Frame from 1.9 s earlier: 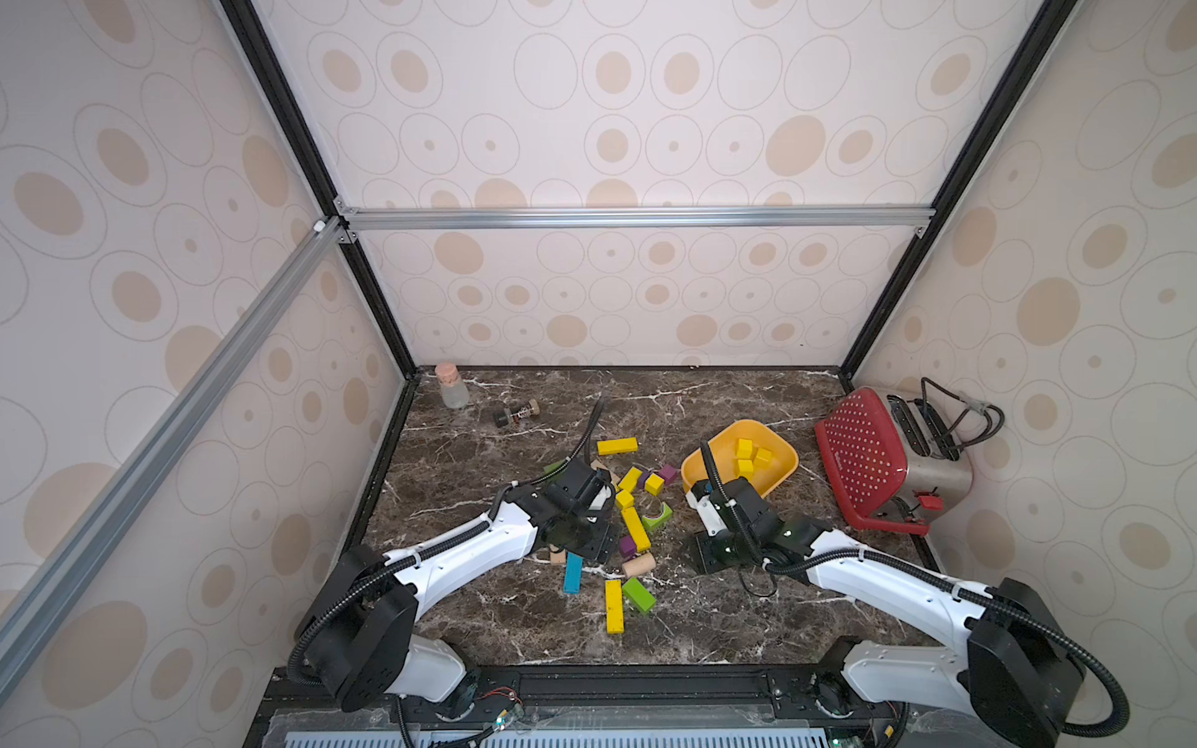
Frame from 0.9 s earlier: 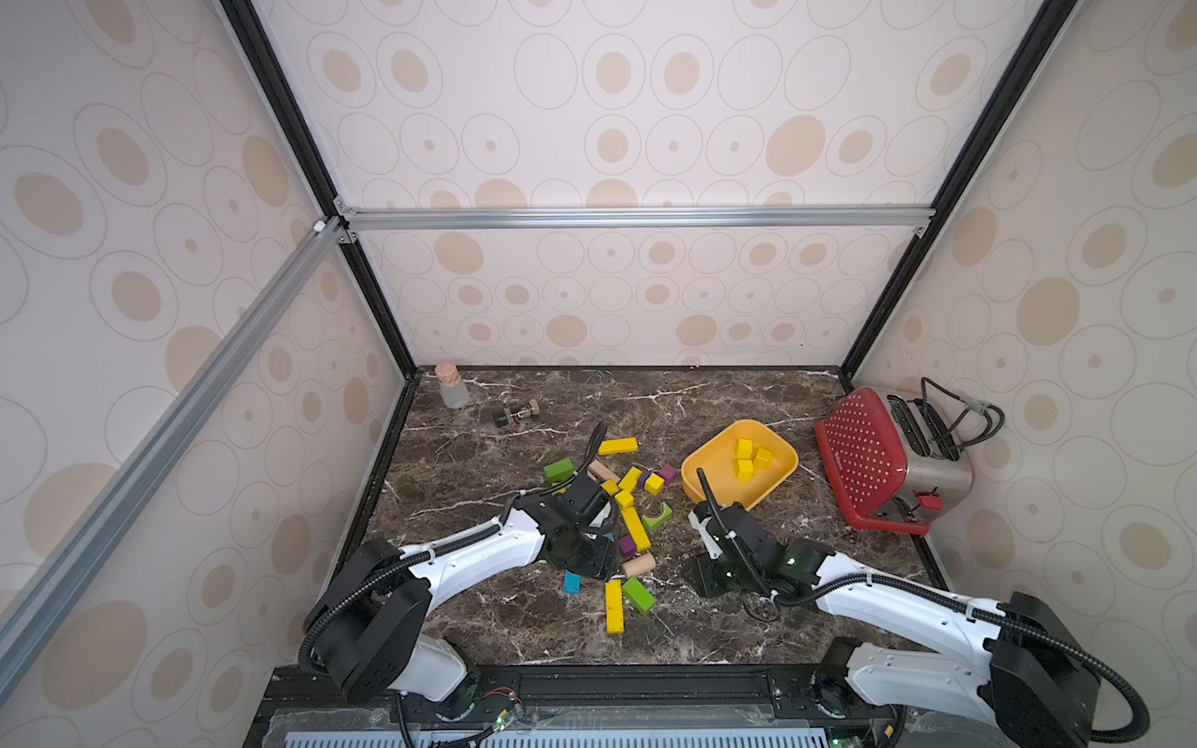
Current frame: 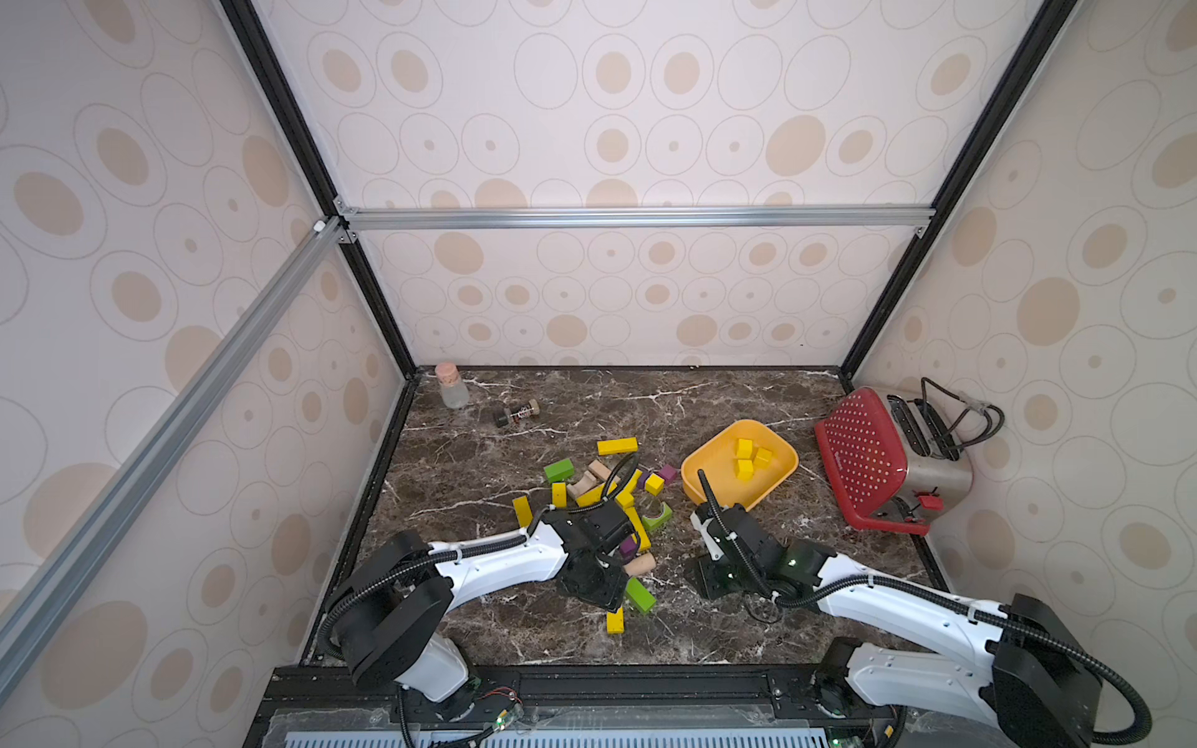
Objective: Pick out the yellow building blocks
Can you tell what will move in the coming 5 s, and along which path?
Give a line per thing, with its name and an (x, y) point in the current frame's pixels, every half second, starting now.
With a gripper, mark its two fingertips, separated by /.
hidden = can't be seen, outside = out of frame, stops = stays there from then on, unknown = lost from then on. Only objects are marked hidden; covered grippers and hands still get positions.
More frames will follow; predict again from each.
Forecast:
long yellow block: (613, 606) (613, 606) (613, 606) (611, 606) (610, 604) (613, 592) (620, 574) (641, 542) hidden hidden hidden
left gripper: (598, 600)/(623, 608) (598, 602)/(623, 608) (602, 604)/(625, 611) (602, 604)/(621, 611) (602, 602)/(619, 610) (606, 591)/(621, 602) (613, 574)/(628, 586) (634, 542)/(647, 557) (671, 513)/(682, 528) (705, 488)/(714, 503) (711, 485)/(720, 500)
right gripper: (700, 597)/(690, 574) (700, 597)/(690, 574) (703, 600)/(694, 578) (706, 603)/(697, 581) (708, 605)/(699, 583) (710, 605)/(701, 582) (715, 602)/(706, 579) (722, 587)/(713, 565) (742, 552)/(735, 529) (757, 525)/(754, 503) (765, 533)/(762, 510)

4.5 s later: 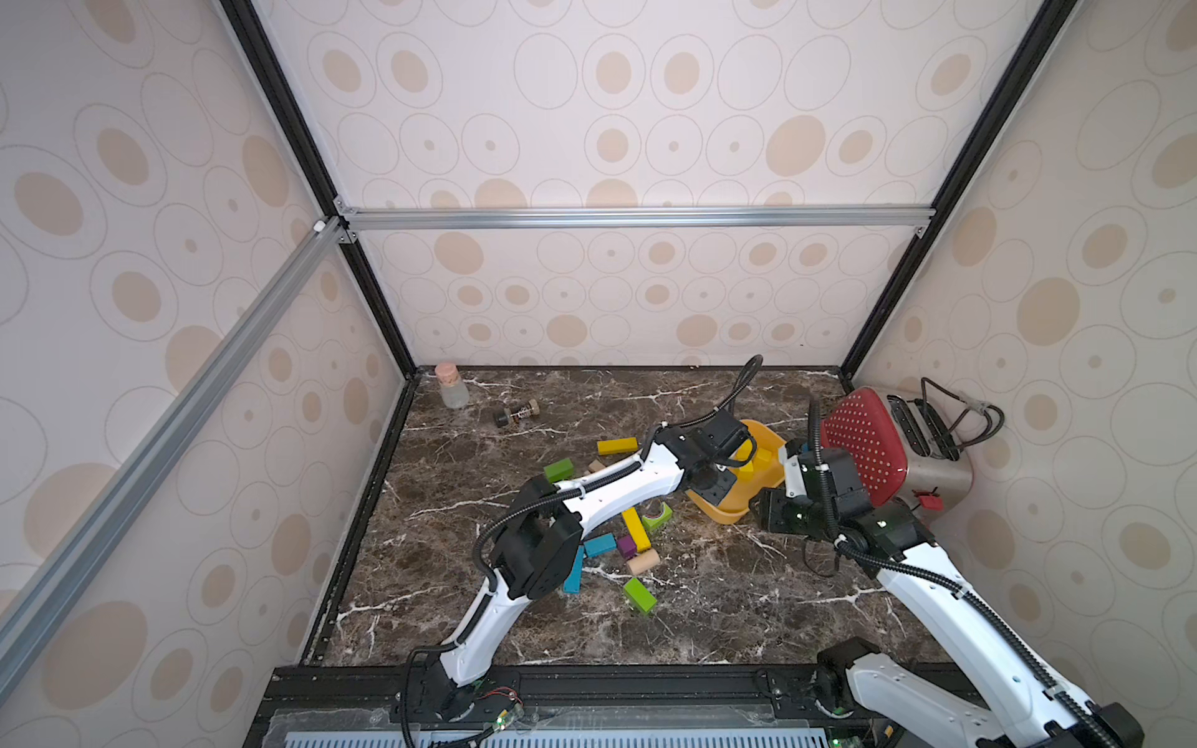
left gripper: (705, 488)/(714, 503) (711, 485)/(720, 500) (717, 482)/(725, 497) (720, 480)/(728, 496) (722, 473)/(732, 491) (722, 460)/(733, 477) (708, 451)/(717, 468) (674, 450)/(684, 467) (642, 458)/(653, 473) (615, 462)/(625, 478) (589, 468)/(598, 483)
right gripper: (757, 525)/(754, 503) (765, 533)/(762, 510) (772, 540)/(770, 517) (775, 545)/(774, 522) (777, 547)/(775, 524) (778, 547)/(777, 525) (758, 542)/(756, 520) (718, 532)/(715, 510) (691, 518)/(689, 496) (666, 509)/(664, 487) (650, 504)/(654, 485)

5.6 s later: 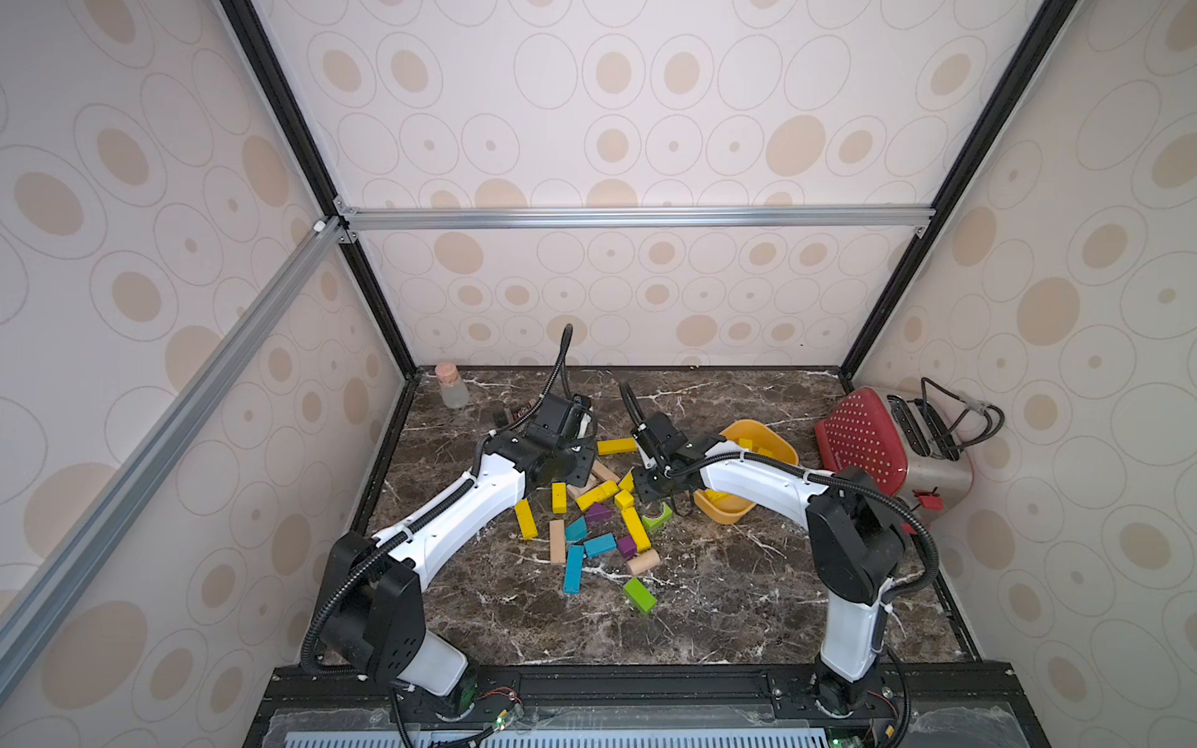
left gripper: (576, 473)/(587, 486) (580, 477)/(591, 490) (580, 478)/(591, 491) (580, 479)/(591, 492) (580, 477)/(591, 490) (579, 475)/(589, 490) (584, 474)/(589, 491) (591, 474)/(594, 493) (616, 462)/(616, 481) (642, 445)/(639, 464) (655, 438)/(651, 457)
right gripper: (643, 499)/(660, 488) (647, 496)/(666, 486) (647, 493)/(665, 483) (647, 492)/(663, 481) (647, 490)/(662, 481) (647, 491)/(662, 481) (650, 495)/(665, 485) (661, 499)/(674, 488) (682, 498)/(694, 485) (715, 494)/(725, 481) (719, 488)/(730, 475)

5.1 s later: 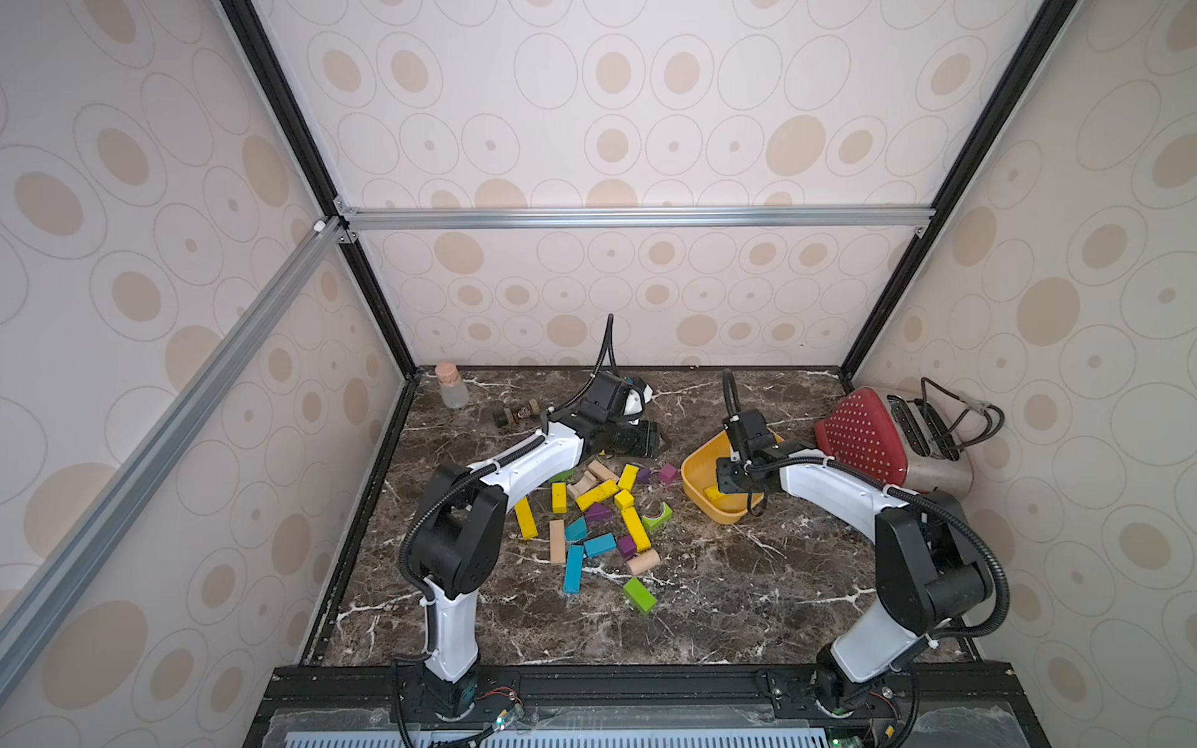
left gripper: (656, 438)/(653, 456) (668, 432)/(664, 451) (669, 434)/(663, 453) (668, 437)/(661, 455) (662, 442)/(656, 461) (657, 446)/(651, 464) (641, 457)/(635, 475) (612, 482)/(606, 502) (585, 511)/(580, 531) (567, 530)/(562, 551) (563, 537)/(558, 557)
right gripper: (718, 486)/(729, 473) (718, 477)/(731, 466) (718, 478)/(733, 465) (717, 478)/(734, 463) (712, 476)/(728, 460) (701, 476)/(715, 459) (674, 481)/(685, 462) (644, 494)/(657, 476) (631, 517)/(647, 502) (633, 533)/(652, 519) (634, 544)/(656, 532)

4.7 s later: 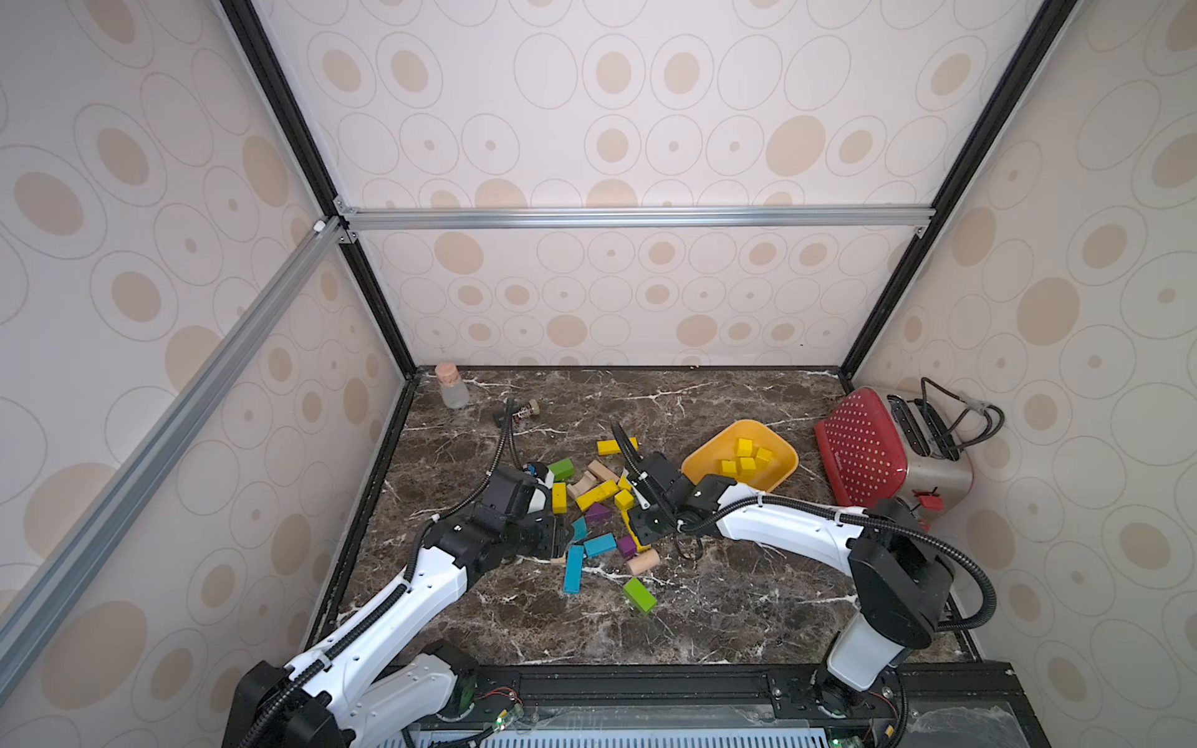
right gripper: (634, 539)/(655, 525) (634, 548)/(656, 537) (634, 555)/(656, 544) (634, 562)/(656, 552) (633, 558)/(655, 549) (631, 552)/(653, 543) stops

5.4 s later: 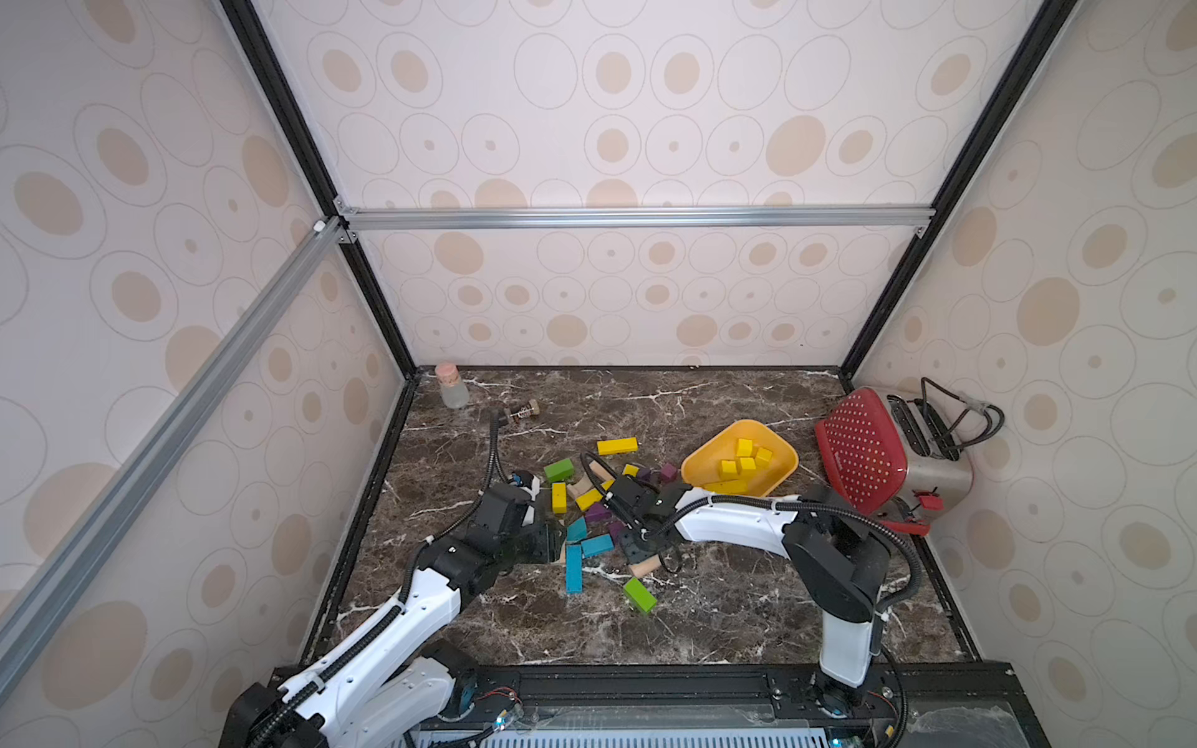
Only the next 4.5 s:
long yellow block: hidden hidden (633, 517) (656, 505) (683, 491) (707, 484) hidden hidden hidden (713, 484)
left gripper: (561, 542)/(556, 563) (563, 539)/(557, 559) (570, 522)/(566, 542) (590, 504)/(586, 524) (617, 476)/(613, 495) (633, 461)/(629, 480) stops
right gripper: (630, 544)/(647, 537) (632, 544)/(649, 537) (633, 536)/(650, 528) (655, 525)/(672, 518) (680, 511)/(697, 505) (701, 502)/(717, 497) (707, 495)/(723, 491) (703, 486)/(720, 482) (698, 481)/(719, 478) (695, 477)/(721, 475)

